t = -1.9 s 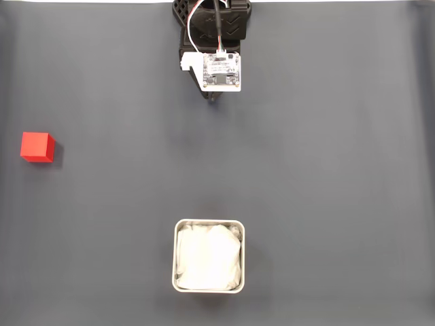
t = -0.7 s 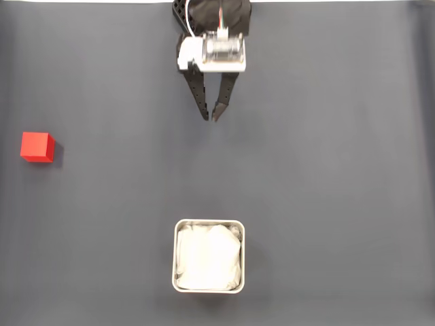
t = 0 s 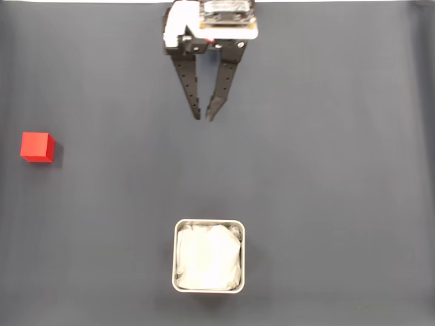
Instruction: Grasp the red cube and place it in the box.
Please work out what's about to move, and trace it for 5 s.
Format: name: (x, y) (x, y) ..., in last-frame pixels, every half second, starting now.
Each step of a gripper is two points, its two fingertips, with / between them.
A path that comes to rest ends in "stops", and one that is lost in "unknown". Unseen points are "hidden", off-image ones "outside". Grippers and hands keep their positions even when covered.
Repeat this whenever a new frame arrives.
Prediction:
black robot gripper: (198, 119)/(209, 121) (160, 123)/(170, 127) (128, 121)/(137, 127) (102, 118)/(110, 125) (80, 114)/(88, 125) (59, 112)/(74, 131) (42, 109)/(63, 138) (40, 114)/(67, 151) (37, 120)/(70, 163) (37, 124)/(72, 167) (37, 126)/(72, 169)

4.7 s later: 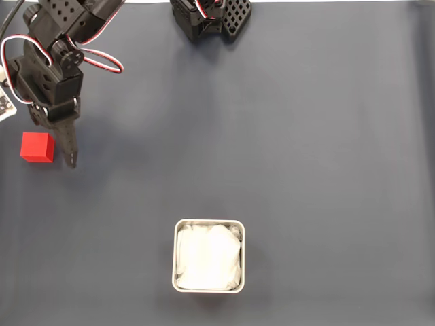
red cube: (37, 147) (37, 147) (37, 147) (37, 147) (37, 147) (38, 150) (38, 154) (36, 158) (37, 162) stops
black robot gripper: (37, 124)/(73, 167) (36, 126)/(72, 170) (36, 130)/(71, 172) (37, 132)/(71, 175) (37, 135)/(72, 178) (38, 137)/(74, 181) (35, 140)/(72, 186) (29, 143)/(65, 191) (32, 147)/(71, 194) (32, 149)/(67, 198) (31, 151)/(54, 186)

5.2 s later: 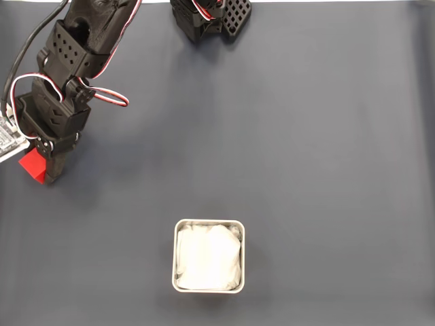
red cube: (37, 165) (39, 166) (39, 175) (53, 186) (83, 202) (130, 218) (177, 234) (204, 244) (214, 246) (217, 248) (216, 250)
black robot gripper: (31, 151)/(49, 182) (32, 153)/(51, 183) (30, 165)/(53, 195) (40, 180)/(68, 206) (67, 200)/(101, 220) (112, 221)/(149, 236) (157, 243)/(197, 252) (185, 254)/(224, 259) (196, 256)/(234, 261) (198, 258)/(236, 263) (198, 259)/(236, 264)

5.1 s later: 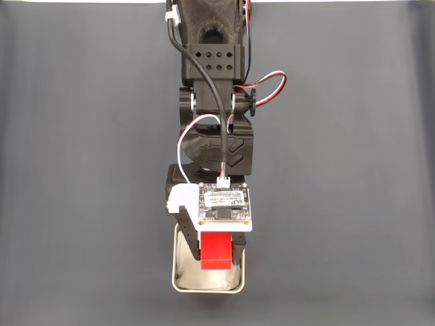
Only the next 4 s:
black robot gripper: (198, 259)/(236, 264) (195, 261)/(268, 254) (193, 266)/(293, 247) (193, 268)/(285, 252) (192, 269)/(266, 258) (210, 196)/(220, 196) (205, 127)/(212, 128) (205, 98)/(211, 101) (205, 98)/(211, 101)

